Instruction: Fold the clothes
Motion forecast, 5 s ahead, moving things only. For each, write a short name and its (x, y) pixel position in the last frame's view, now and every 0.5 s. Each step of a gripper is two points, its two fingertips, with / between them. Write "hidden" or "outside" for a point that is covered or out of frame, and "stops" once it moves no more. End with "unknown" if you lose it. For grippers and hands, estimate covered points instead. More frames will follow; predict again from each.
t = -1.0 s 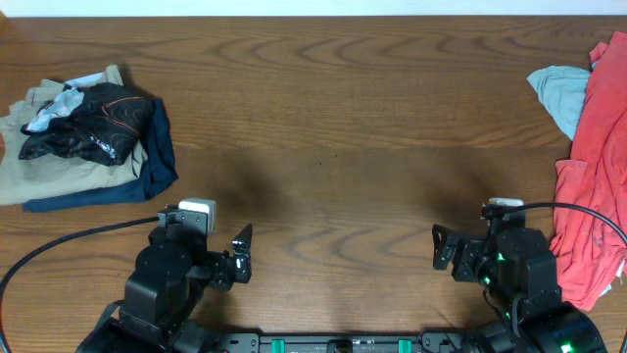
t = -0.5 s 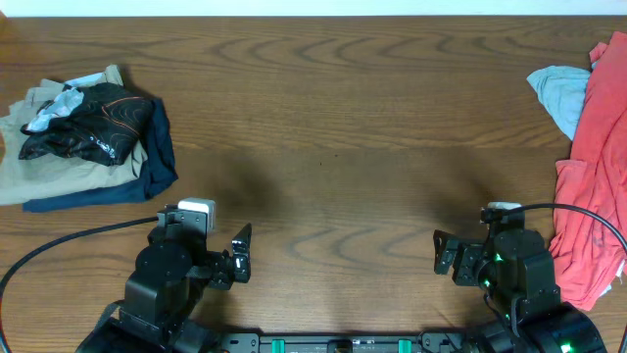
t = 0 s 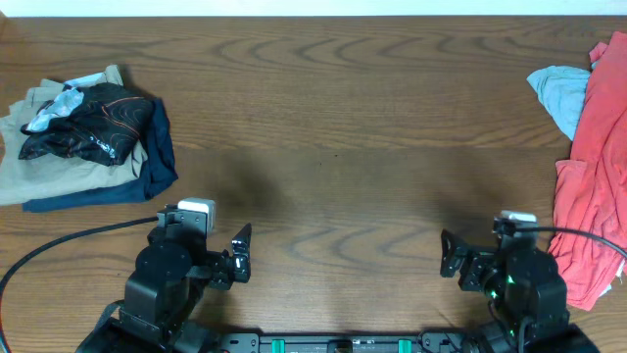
robot's left gripper: (195, 216)/(250, 225) (195, 216)/(250, 226) (195, 216)/(250, 226) (195, 216)/(250, 226) (195, 216)/(250, 225) (195, 216)/(250, 225) (190, 216)/(245, 223) (157, 239)/(210, 231) (158, 200)/(209, 193) (173, 197)/(224, 198) (172, 197)/(224, 198)
robot's right gripper: (447, 231)/(498, 236) (462, 198)/(512, 201) (453, 198)/(506, 195) stops

